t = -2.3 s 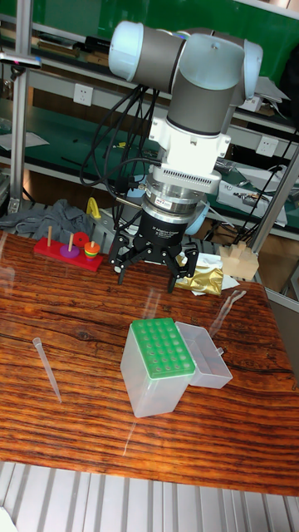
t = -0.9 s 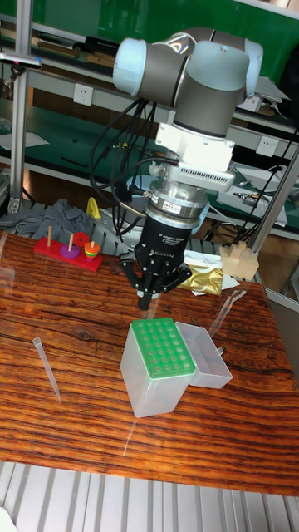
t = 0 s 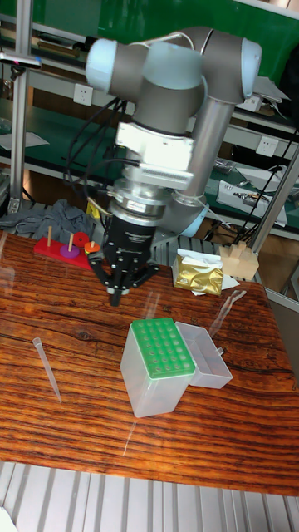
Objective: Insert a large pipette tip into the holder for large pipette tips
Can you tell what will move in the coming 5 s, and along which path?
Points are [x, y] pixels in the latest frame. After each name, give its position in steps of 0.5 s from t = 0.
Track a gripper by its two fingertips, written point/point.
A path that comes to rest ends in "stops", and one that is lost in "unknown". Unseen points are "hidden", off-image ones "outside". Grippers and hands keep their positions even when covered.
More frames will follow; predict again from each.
black two-finger gripper: [113, 305]/[116, 306] [99, 303]/[103, 303] [97, 302]/[100, 302] [108, 302]/[111, 302] [117, 303]/[121, 303] [130, 310]/[134, 310] [128, 315]/[132, 316] [125, 321]/[129, 322] [116, 321]/[121, 322] [101, 326]/[105, 326] [97, 329]/[101, 330]

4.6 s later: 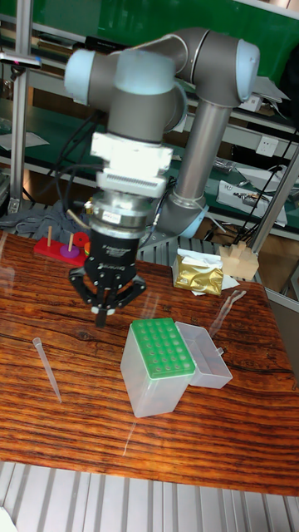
black two-finger gripper: [98, 326]/[102, 327] [97, 330]/[101, 330] [94, 330]/[98, 331] [91, 329]/[95, 329] [93, 333]/[97, 333] [78, 330]/[82, 331] [59, 321]/[64, 322] [40, 311]/[44, 311] [37, 312]/[42, 312] [34, 313]/[39, 312] [33, 314]/[38, 313]

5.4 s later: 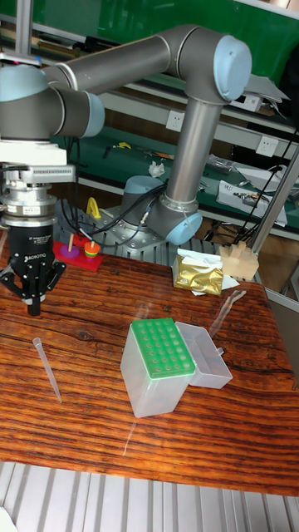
black two-finger gripper: [33, 316]/[37, 315] [35, 322]/[39, 321] [37, 328]/[41, 327] [36, 331]/[40, 330] [32, 331]/[37, 330] [29, 331]/[34, 330] [33, 331]/[37, 330] [37, 331]/[41, 330] [41, 331]/[45, 331] [41, 341]/[45, 340] [41, 344]/[45, 343]

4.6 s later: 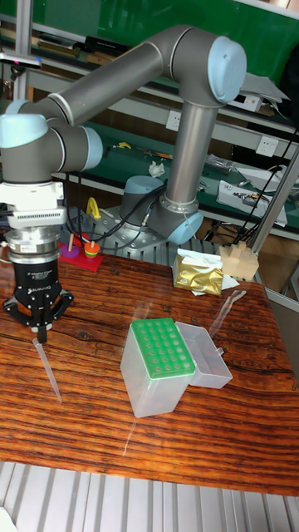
black two-finger gripper: [41, 343]/[45, 342] [41, 344]/[45, 343] [42, 345]/[46, 345] [42, 346]/[47, 345] [42, 345]/[46, 344] [37, 338]/[42, 337] [35, 333]/[39, 332] [35, 330]/[40, 329] [36, 332]/[40, 331] [36, 335]/[41, 334] [40, 340]/[45, 339]

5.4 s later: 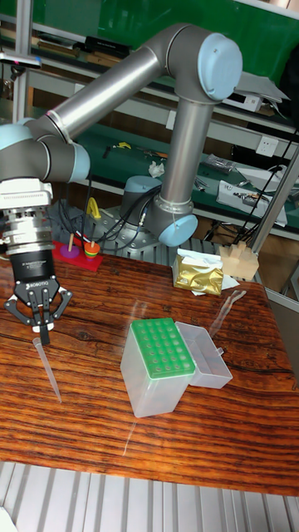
black two-finger gripper: [43, 345]/[48, 344] [40, 345]/[44, 344] [36, 346]/[42, 345] [35, 346]/[45, 343] [34, 346]/[47, 342] [32, 346]/[45, 343] [30, 346]/[44, 343] [31, 346]/[46, 342] [31, 344]/[45, 340] [30, 343]/[44, 339] [29, 341]/[44, 337]

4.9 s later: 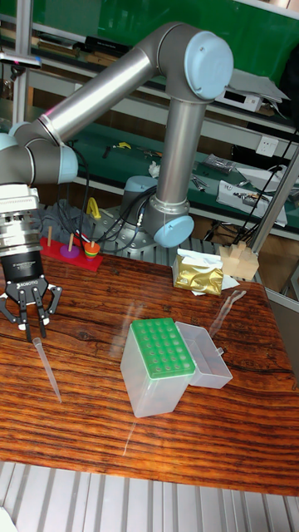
large clear pipette tip: [48, 368] [48, 368] [47, 368] [46, 368] [43, 370] [41, 372] [39, 372] [38, 373] [38, 372] [37, 367] [37, 363]
black two-finger gripper: [29, 341]/[44, 337] [30, 342]/[44, 338] [30, 343]/[44, 340] [31, 345]/[43, 343] [31, 346]/[41, 344] [30, 347]/[39, 345] [30, 347]/[39, 345] [30, 347]/[40, 346] [30, 345]/[40, 344] [30, 339]/[40, 338] [31, 333]/[41, 332]

